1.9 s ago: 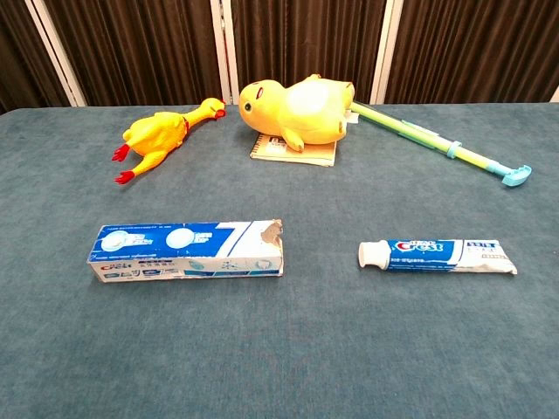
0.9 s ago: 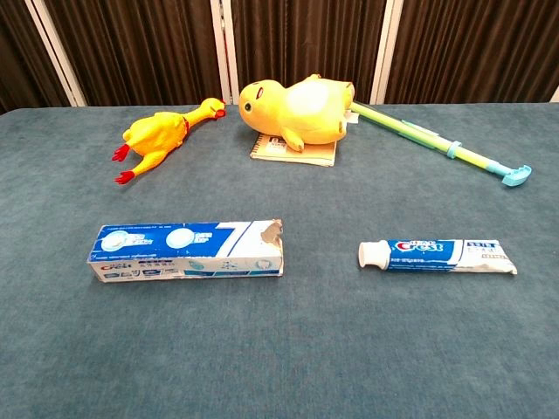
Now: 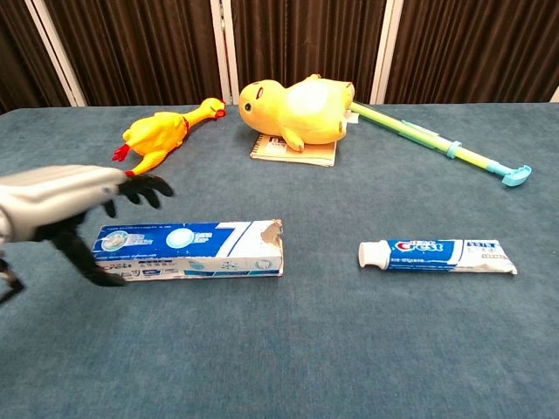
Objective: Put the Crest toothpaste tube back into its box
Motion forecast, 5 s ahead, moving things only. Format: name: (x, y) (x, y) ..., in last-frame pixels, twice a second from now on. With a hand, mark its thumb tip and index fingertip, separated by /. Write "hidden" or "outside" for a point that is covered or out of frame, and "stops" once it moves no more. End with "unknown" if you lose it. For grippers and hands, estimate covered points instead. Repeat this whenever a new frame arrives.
blue and white toothpaste box: (187, 251) (183, 249) (163, 233) (124, 140) (109, 113) (104, 107) (105, 107) (111, 114) (148, 121) (206, 127) (224, 115)
Crest toothpaste tube: (438, 256) (438, 256) (438, 256) (438, 256) (438, 256) (438, 256) (439, 256) (427, 241) (430, 161) (422, 53) (370, 13)
left robot hand: (122, 283)/(171, 194) (159, 278)/(192, 210) (146, 252)/(165, 203) (103, 166)/(120, 105) (85, 144)/(101, 76) (79, 137)/(93, 70) (80, 138)/(94, 71) (88, 145)/(100, 79) (125, 153)/(136, 89) (181, 162)/(190, 99) (200, 153)/(206, 90)
right robot hand: outside outside outside outside (519, 264)/(465, 203) (486, 272)/(445, 223) (495, 270)/(471, 237) (485, 241)/(462, 212) (489, 150)/(467, 118) (496, 27)/(474, 19) outside

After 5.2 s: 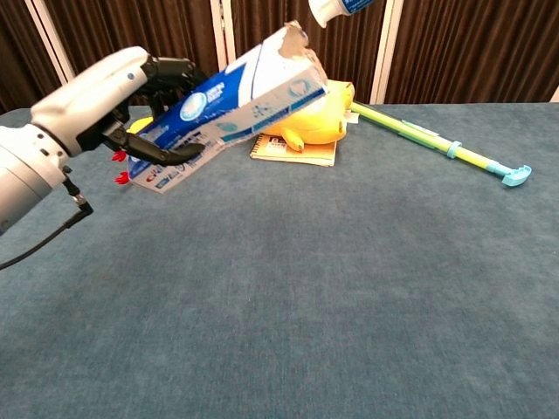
blue and white toothpaste box: (227, 108) (201, 97) (211, 93) (240, 94) (255, 90) (250, 87) (235, 80) (259, 78) (286, 64) (336, 51) (384, 34)
Crest toothpaste tube: (345, 4) (338, 3) (337, 3) (346, 3) (349, 3) (345, 3) (360, 3) (363, 2) (383, 2) hidden hidden
left robot hand: (204, 148)/(209, 84) (177, 135)/(181, 72) (188, 131)/(190, 69) (216, 133)/(219, 70) (234, 129)/(234, 65) (227, 126)/(227, 58) (212, 120)/(212, 53) (234, 116)/(236, 48) (259, 103)/(261, 31) (307, 92)/(307, 13) (362, 74)/(350, 0)

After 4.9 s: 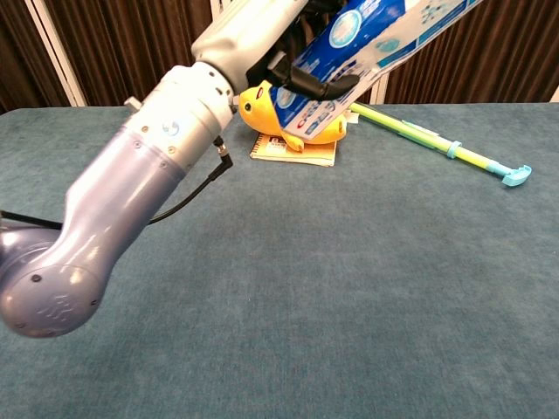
blue and white toothpaste box: (383, 38) (388, 15) (374, 6) (374, 10) (402, 31) (340, 19) (179, 4) hidden hidden hidden hidden
left robot hand: (357, 79)/(351, 0) (380, 51)/(348, 0) (370, 39)/(335, 0) (368, 44)/(335, 0) (368, 44)/(335, 0) (370, 38)/(336, 0) outside outside outside outside outside

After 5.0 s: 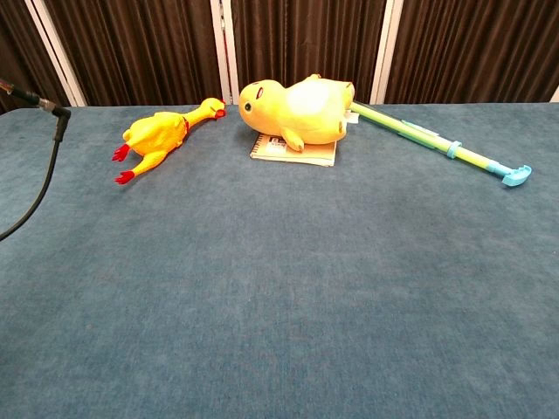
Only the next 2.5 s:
blue and white toothpaste box: hidden (79, 7) (151, 105) (186, 188) (190, 241) (189, 262)
left robot hand: outside (74, 0)/(57, 0) (132, 112)/(130, 79) (163, 199)/(169, 157) (169, 250)/(178, 208) (166, 276)/(172, 193)

